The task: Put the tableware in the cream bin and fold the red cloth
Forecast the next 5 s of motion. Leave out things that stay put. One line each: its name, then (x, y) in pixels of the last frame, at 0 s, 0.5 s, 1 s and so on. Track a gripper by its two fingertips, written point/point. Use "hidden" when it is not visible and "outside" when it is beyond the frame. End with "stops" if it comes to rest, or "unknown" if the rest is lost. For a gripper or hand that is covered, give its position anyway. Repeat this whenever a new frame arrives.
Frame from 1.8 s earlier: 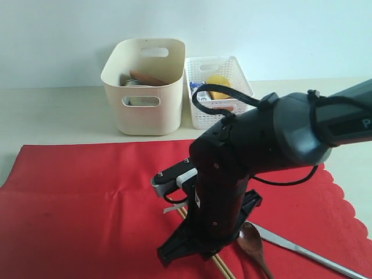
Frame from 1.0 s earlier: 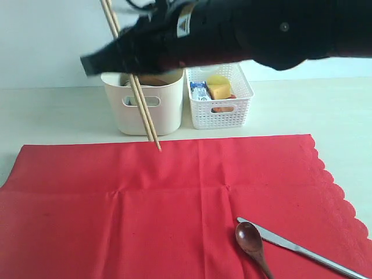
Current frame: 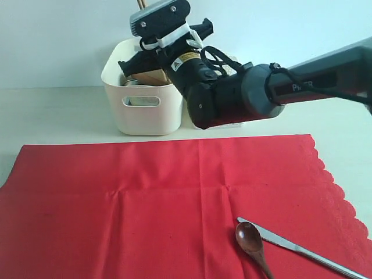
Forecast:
pair of wooden chopsticks: (155, 43) hidden (170, 82) stops
dark wooden spoon: (256, 252) (256, 252) (256, 252) (256, 252) (256, 252) (256, 252) (254, 248) (233, 206) (165, 84) (167, 28) (161, 22)
silver table knife: (303, 251) (303, 251) (303, 251) (303, 251) (303, 251) (303, 251) (300, 252) (295, 253) stops
robot's right gripper: (143, 27)/(151, 23) (135, 61)/(168, 52) (117, 8)/(155, 3) (196, 66)/(230, 47) (263, 228)/(291, 201) outside/(281, 263) outside (239, 225)/(243, 221) (141, 83)/(146, 82) (158, 31)/(164, 30) (165, 34)/(171, 31)

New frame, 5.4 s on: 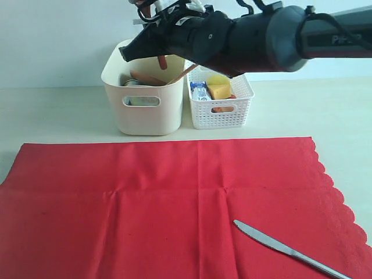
dark wooden spoon: (151, 23) (142, 58) (134, 77) stops
silver table knife: (295, 253) (295, 253) (295, 253) (295, 253) (295, 253) (295, 253) (295, 253) (295, 253) (279, 212) (259, 160) (231, 106)
robot's right gripper: (145, 30)/(150, 27) (129, 62)/(150, 49) (104, 42)/(133, 24) (154, 73)/(179, 56) (219, 171)/(242, 150) (284, 256)/(304, 226) (297, 259)/(315, 233) (304, 270)/(322, 246) (302, 276)/(313, 261) (312, 263)/(316, 258) (209, 92)/(215, 91)

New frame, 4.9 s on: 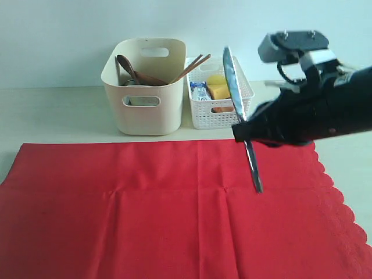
pair of wooden chopsticks: (178, 78) (178, 78) (178, 78) (174, 70) (171, 62) stops
silver table knife: (242, 119) (183, 55) (148, 27) (139, 58) (130, 77) stops
robot's right gripper: (237, 132)/(243, 131) (158, 17)/(163, 17) (142, 32)/(147, 31) (145, 66)/(158, 61) (153, 30)/(171, 24) (229, 52)/(229, 52) (315, 70)/(316, 70) (352, 121)/(352, 120) outside outside outside

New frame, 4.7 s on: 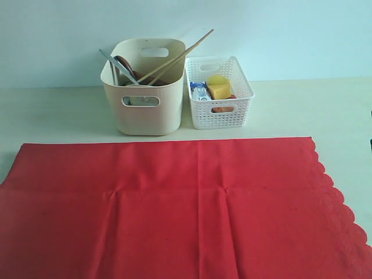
robot's left gripper: outside outside outside outside outside outside/(1, 182) outside/(16, 207) outside/(20, 201) outside/(27, 188) outside/(34, 204) (5, 222)/(40, 208)
robot's right gripper: outside outside outside (357, 122)/(358, 122) (345, 134)/(345, 134) (341, 139)/(342, 138) (345, 146)/(345, 146) (360, 162)/(360, 162) (290, 165)/(290, 165) (289, 187)/(290, 187) (298, 209)/(298, 209)

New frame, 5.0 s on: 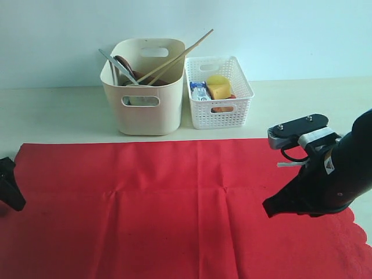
red scalloped cloth: (176, 213) (178, 214) (166, 211) (155, 208) (143, 205) (139, 204) (143, 204) (160, 204) (178, 204) (186, 205) (189, 207)
robot's left gripper: (5, 222)/(40, 208) (32, 237)/(57, 219) (62, 215)/(63, 214) (51, 196)/(53, 194) outside outside (10, 160)/(13, 158) (62, 158)/(65, 157) (147, 146)/(150, 145) (215, 167)/(234, 160) (233, 146)/(267, 134)
robot's right gripper: (298, 209)/(298, 209) (294, 205)/(294, 205) (291, 200)/(291, 200) (289, 198)/(289, 198) (279, 198)/(280, 198) (266, 199)/(266, 199) (261, 206)/(262, 206) (260, 205)/(260, 205) (259, 205)/(260, 205) (260, 205)/(260, 205) (284, 167)/(285, 167)

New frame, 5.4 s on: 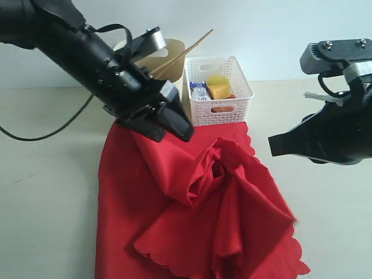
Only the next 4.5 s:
red scalloped cloth: (191, 208) (192, 209) (193, 209) (192, 207) (192, 205) (193, 204) (194, 203) (194, 203) (201, 203) (196, 209)
robot's left gripper: (183, 141)/(213, 141) (143, 200)/(173, 205) (192, 210)/(222, 207) (231, 142)/(261, 137) (197, 121)/(221, 122) (171, 149)/(171, 149) (148, 178)/(148, 178) (155, 209)/(155, 209) (144, 263)/(145, 263) (138, 268)/(138, 268)
robot's right gripper: (284, 145)/(285, 145) (230, 176)/(230, 176) (231, 177)/(231, 177) (235, 177)/(236, 176) (237, 166)/(237, 166) (212, 133)/(212, 133) (225, 134)/(225, 134) (212, 207)/(212, 207) (250, 230)/(250, 230) (239, 269)/(240, 269)

